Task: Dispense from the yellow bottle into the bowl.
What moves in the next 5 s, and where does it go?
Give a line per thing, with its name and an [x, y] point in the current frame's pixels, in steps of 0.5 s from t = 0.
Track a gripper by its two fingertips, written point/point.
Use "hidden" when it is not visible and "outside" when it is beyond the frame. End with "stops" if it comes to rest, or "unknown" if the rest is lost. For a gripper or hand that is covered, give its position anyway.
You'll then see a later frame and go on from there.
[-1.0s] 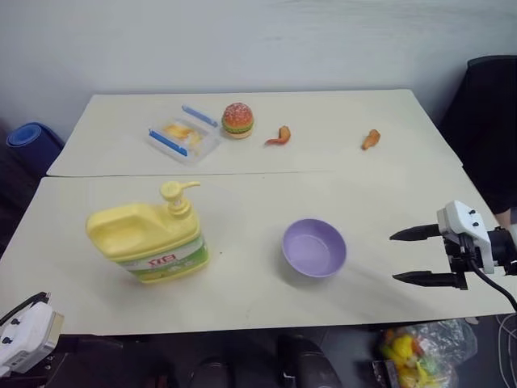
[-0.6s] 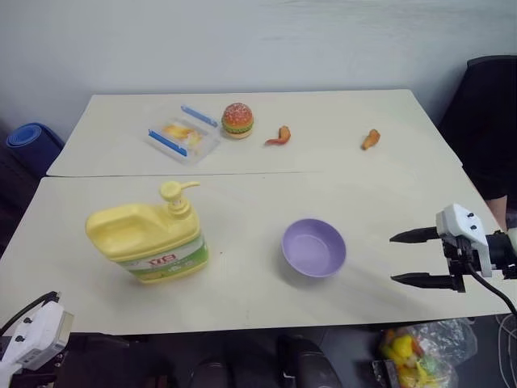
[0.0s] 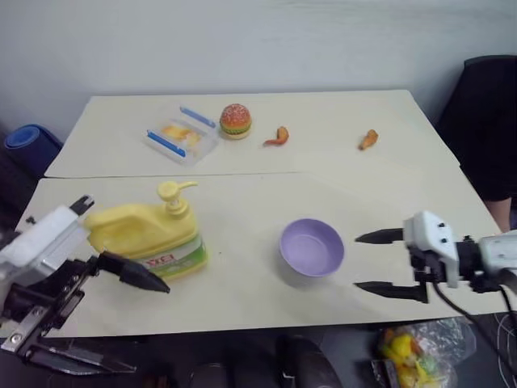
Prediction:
purple bowl: [313, 248] [313, 248] [320, 246] [314, 224] [287, 189] [247, 184] [221, 184] [217, 186] [214, 189] [215, 193] [218, 199]
yellow bottle pump head: [174, 191] [174, 191] [174, 191] [174, 191] [174, 191] [174, 191] [174, 191] [170, 189] [170, 196] [170, 196] [170, 201]
left gripper: [170, 291]/[137, 369] [194, 249]/[161, 312] [200, 242]/[169, 302] [183, 185]/[161, 243] [155, 128]/[148, 169] [159, 164]/[158, 176] [174, 183]/[174, 188] [179, 181]/[177, 185] [174, 191]/[173, 194] [174, 191]/[173, 194] [176, 196]/[174, 199]
right gripper: [355, 240]/[353, 284] [312, 252]/[307, 289] [309, 269]/[308, 277] [308, 244]/[302, 253] [289, 210]/[283, 222] [256, 205]/[253, 218] [235, 206]/[234, 221] [231, 209]/[231, 224] [231, 212]/[231, 227] [233, 216]/[233, 230] [235, 222]/[235, 237]

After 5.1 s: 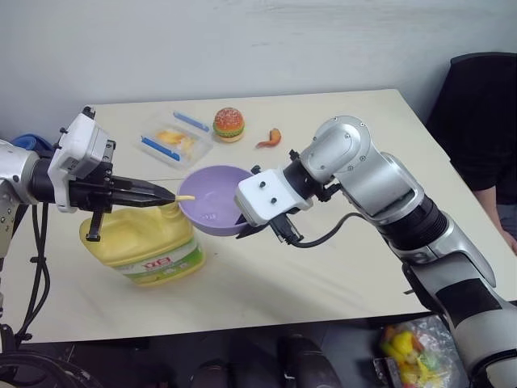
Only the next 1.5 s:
purple bowl: [218, 200] [237, 206] [303, 221] [313, 219]
yellow bottle pump head: [170, 202] [171, 192] stops
left gripper: [176, 197]/[174, 200] [181, 191]/[175, 207] [173, 186]/[148, 250] [155, 190]/[139, 247]
right gripper: [235, 224]/[236, 238] [250, 231]/[251, 243] [302, 240]/[302, 253] [331, 202]/[328, 241]

